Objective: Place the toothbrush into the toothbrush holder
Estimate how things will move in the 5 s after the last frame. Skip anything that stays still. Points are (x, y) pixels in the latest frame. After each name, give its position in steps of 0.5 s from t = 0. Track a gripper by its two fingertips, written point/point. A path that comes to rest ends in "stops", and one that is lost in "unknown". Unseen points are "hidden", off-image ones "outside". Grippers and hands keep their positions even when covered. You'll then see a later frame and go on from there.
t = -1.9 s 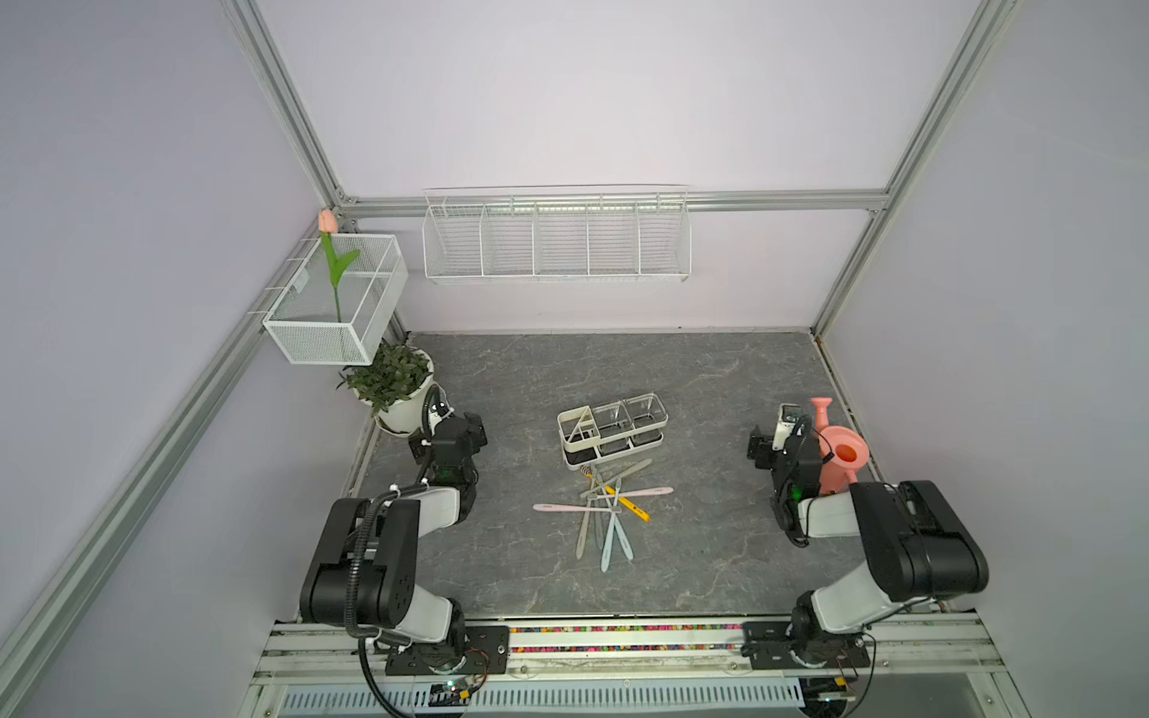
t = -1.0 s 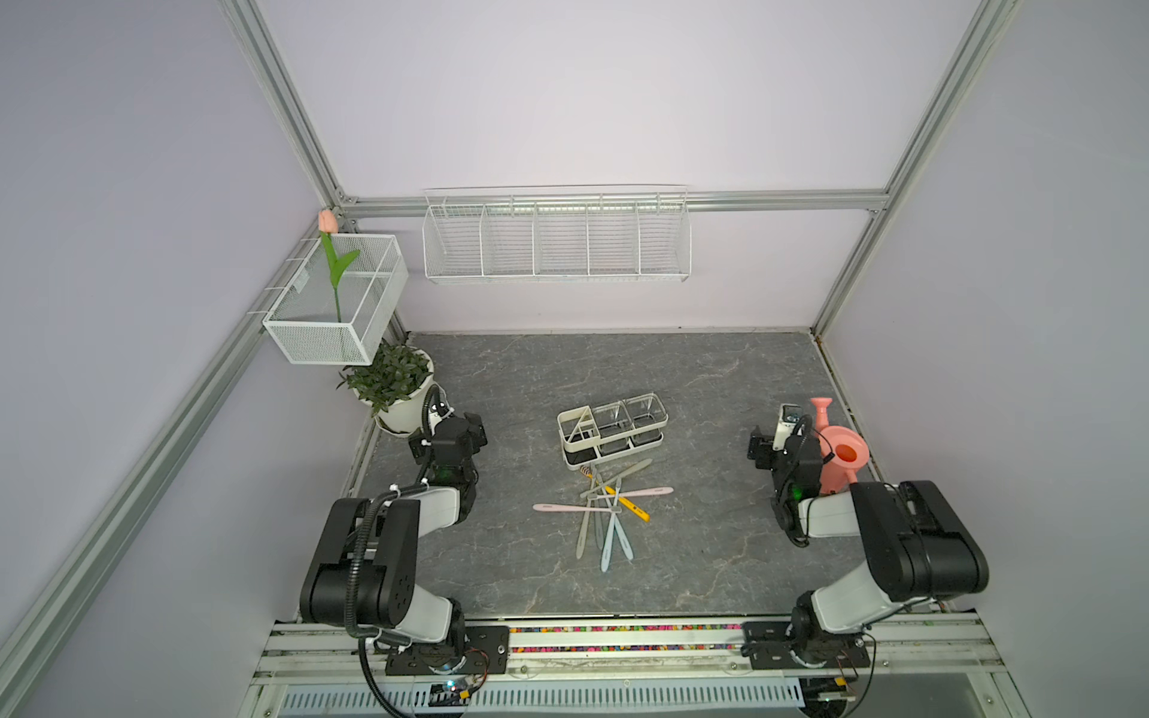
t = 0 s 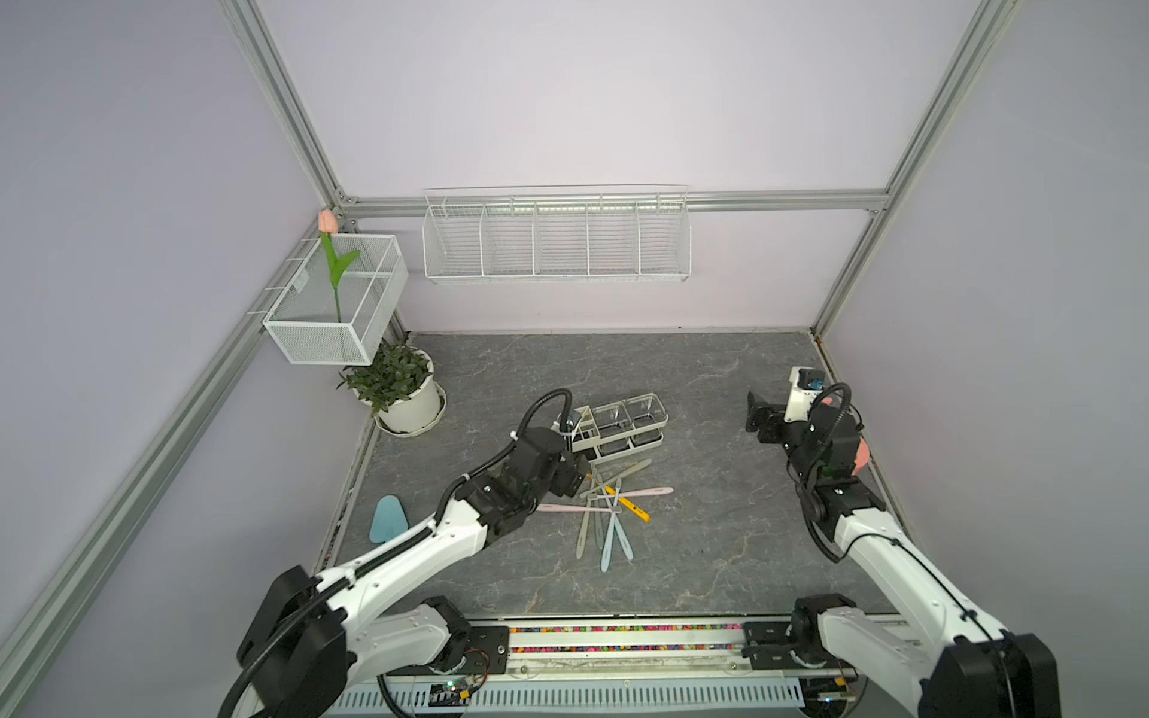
robot's left gripper: (541, 435)/(581, 458) (545, 464)/(585, 494) (531, 462)/(570, 490) (531, 466)/(572, 492) (544, 483)/(586, 503) (549, 501)/(588, 520) (551, 504)/(588, 519) (559, 505)/(592, 519) (556, 501)/(593, 515) (575, 510)/(612, 506) (545, 526)/(576, 510)
robot's right gripper: (750, 394)/(792, 395) (742, 422)/(779, 426) (725, 442)/(758, 448) stops

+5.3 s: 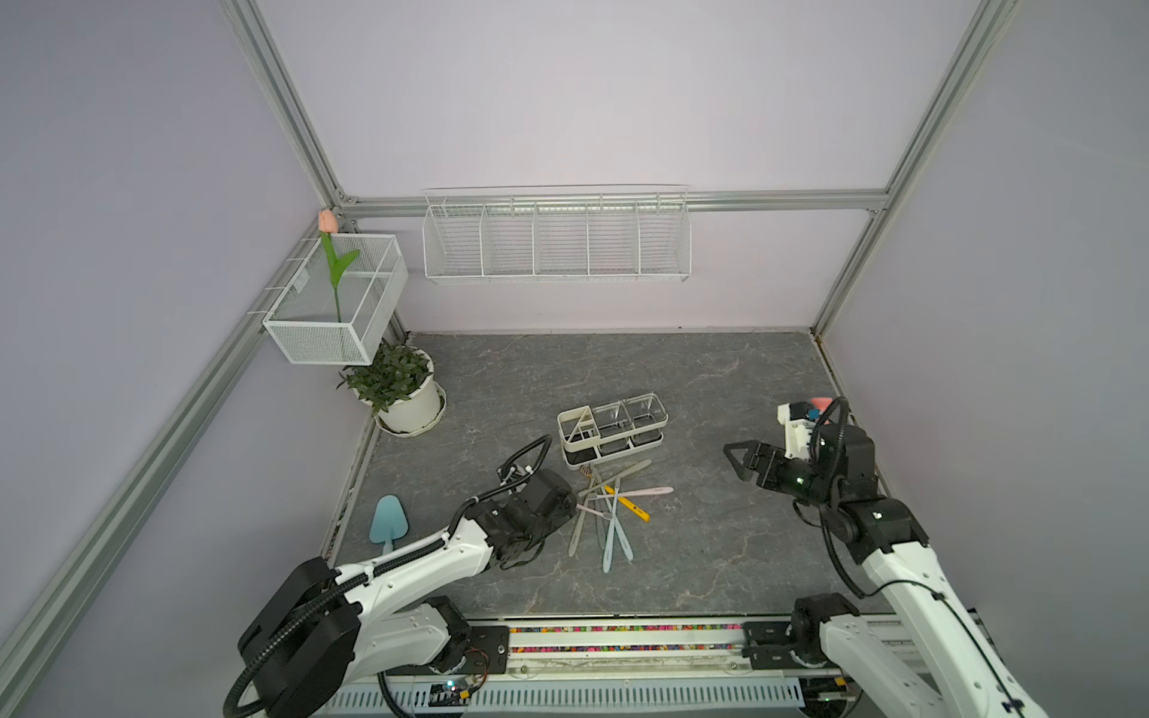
pink toothbrush: (573, 506) (573, 506) (573, 506) (574, 500) (572, 501) (570, 504) (567, 506) (572, 497) (575, 492) (557, 507) (515, 528)
robot's left gripper: (539, 522)/(566, 501) (536, 526)/(562, 503) (554, 513)/(575, 492) (573, 506)/(587, 489) (576, 506)/(586, 493) (569, 514)/(579, 500) (567, 517)/(576, 503) (573, 506)/(579, 495) (579, 499)/(582, 493) (563, 511)/(565, 509) (516, 535)/(518, 534)

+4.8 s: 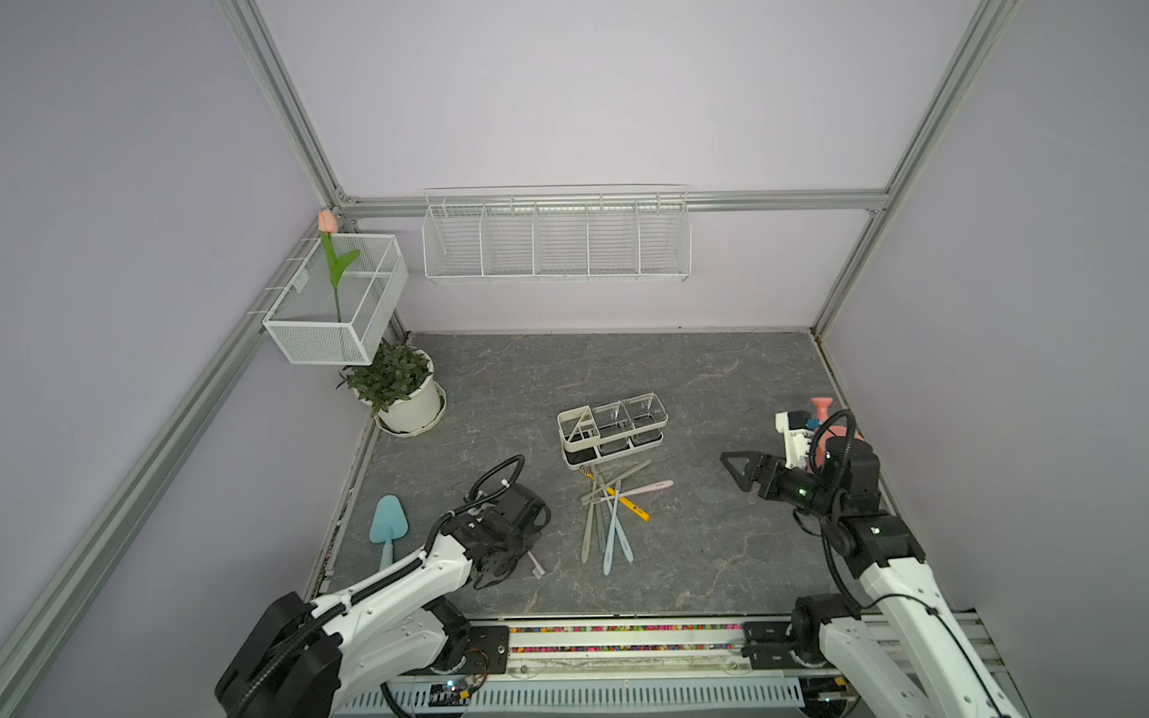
pink toothbrush: (515, 535) (520, 510) (541, 471) (555, 459) (558, 456) (559, 456) (565, 456) (583, 457) (607, 480) (618, 496) (622, 508)
robot's left gripper: (519, 540)/(522, 539) (526, 509)/(528, 508) (547, 469)/(549, 468) (561, 460)/(564, 459) (566, 454)/(568, 454) (567, 455)/(569, 454) (568, 455)/(570, 455) (538, 467)/(567, 466) (535, 468)/(566, 478) (595, 495)/(617, 526) (596, 491)/(618, 523)
robot's right gripper: (722, 456)/(748, 461) (687, 477)/(708, 469) (635, 535)/(644, 507) (592, 514)/(606, 491) (566, 502)/(578, 483) (556, 505)/(565, 489) (566, 498)/(567, 496) (590, 495)/(592, 493) (631, 510)/(633, 509) (642, 528)/(643, 526) (644, 534)/(645, 533)

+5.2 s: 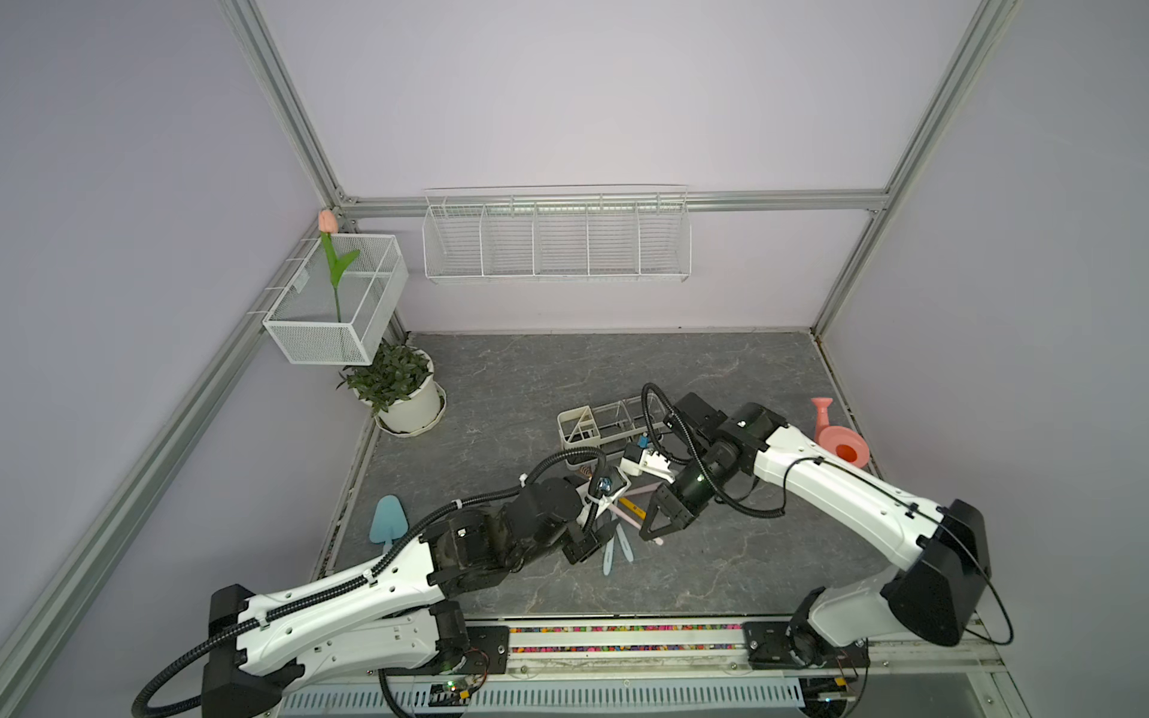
pink toothbrush: (623, 512) (621, 510) (619, 506) (619, 503) (623, 497) (625, 494) (622, 485) (620, 477) (615, 469) (600, 464) (586, 460)
robot's left gripper: (597, 487)/(618, 520) (607, 495)/(626, 529) (611, 489)/(629, 522) (611, 485)/(629, 518) (608, 477)/(628, 510) (601, 471)/(626, 503) (596, 464)/(633, 476) (579, 455)/(616, 457) (591, 451)/(614, 449) (615, 429)/(619, 428) (586, 434)/(590, 434)
robot's right gripper: (644, 538)/(646, 537) (642, 534)/(644, 533) (640, 531)/(641, 530) (641, 529)/(642, 528) (645, 521)/(647, 520) (646, 516)/(648, 515) (642, 505)/(643, 504) (645, 505)/(646, 504) (637, 500)/(638, 499) (630, 496)/(632, 494) (648, 497)/(661, 482)

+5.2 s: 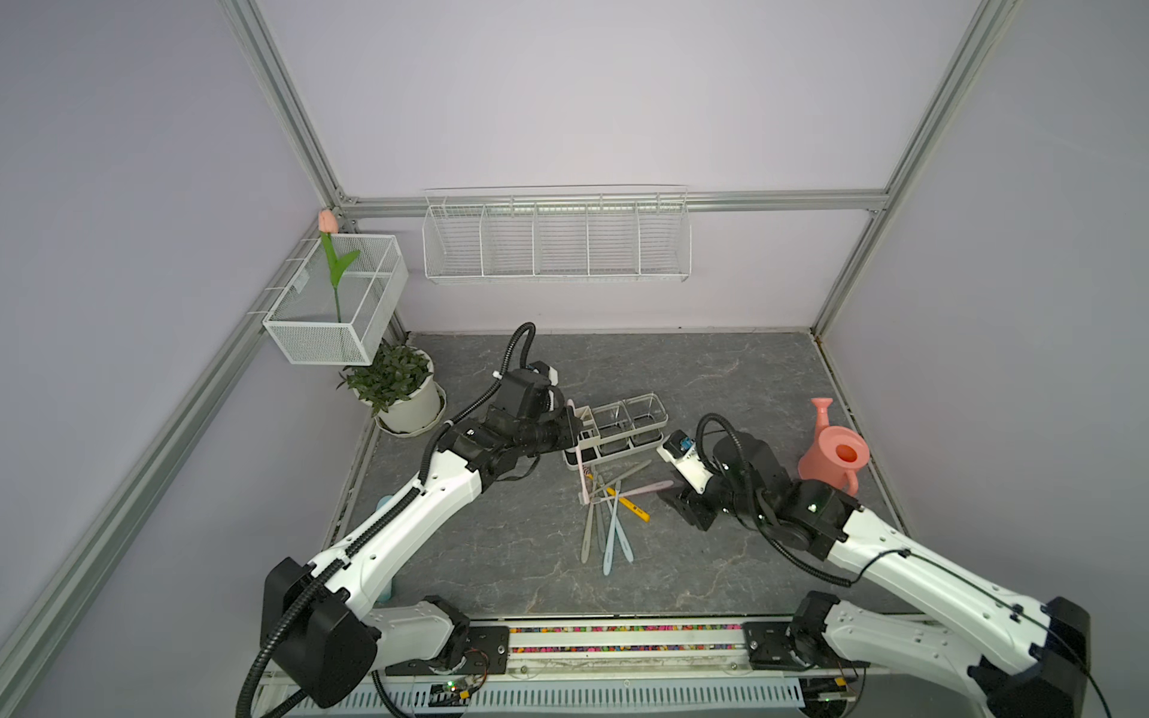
pink toothbrush: (580, 458) (605, 456) (606, 462) (605, 465) (605, 465) (607, 462) (609, 450) (623, 436) (637, 422) (623, 391) (598, 388)
robot's left gripper: (577, 427)/(581, 426) (610, 433)/(614, 432) (615, 444)/(618, 442) (618, 447)/(621, 446) (615, 452)/(618, 451) (620, 455)/(627, 451) (615, 445)/(628, 440) (577, 431)/(597, 432) (540, 440)/(563, 444) (507, 443)/(533, 446) (510, 444)/(535, 448)
robot's right gripper: (659, 492)/(674, 473) (623, 476)/(634, 456) (602, 490)/(608, 471) (595, 489)/(599, 472) (587, 472)/(588, 469) (604, 464)/(606, 461) (616, 453)/(617, 450) (654, 411)/(656, 408) (632, 408)/(634, 406) (619, 379)/(622, 377) (595, 368)/(597, 367)

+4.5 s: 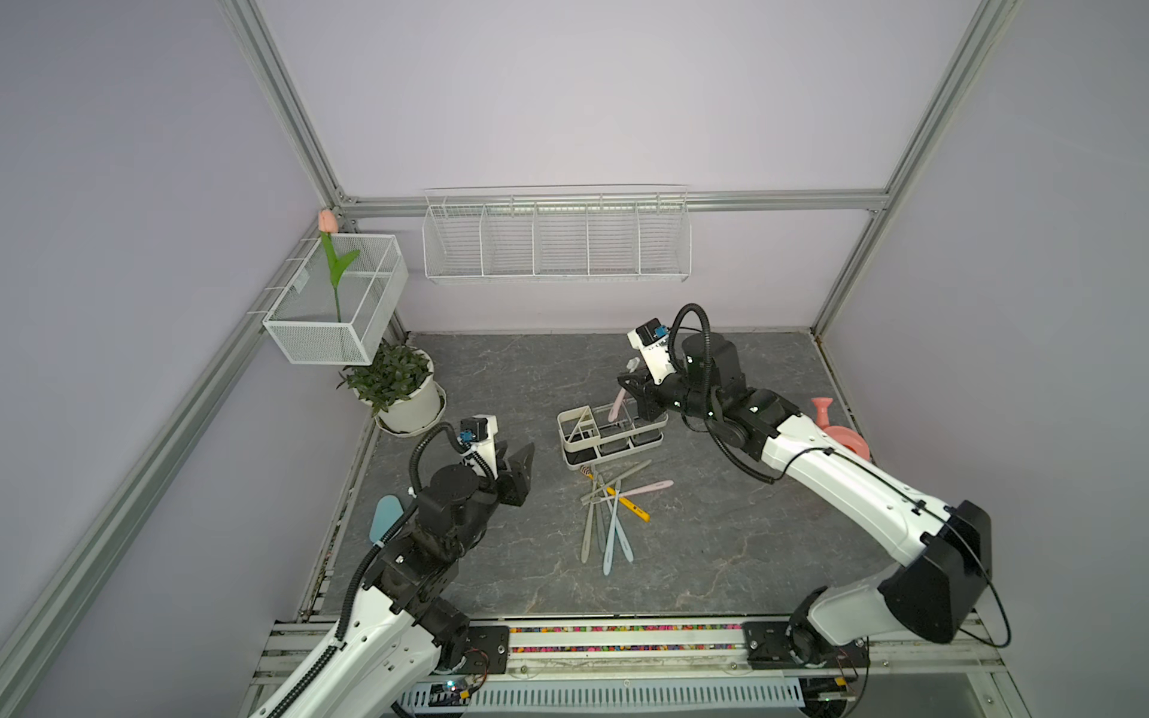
pink toothbrush: (623, 391) (598, 388) (580, 397) (580, 414) stops
robot's right gripper: (619, 379)/(622, 377) (595, 368)/(597, 367) (573, 383)/(575, 382) (568, 392)/(570, 390) (569, 400)/(572, 399) (567, 402)/(569, 400) (565, 411)/(577, 402) (567, 402)/(583, 389) (587, 386)/(608, 372) (622, 436)/(644, 422) (619, 477)/(638, 465)

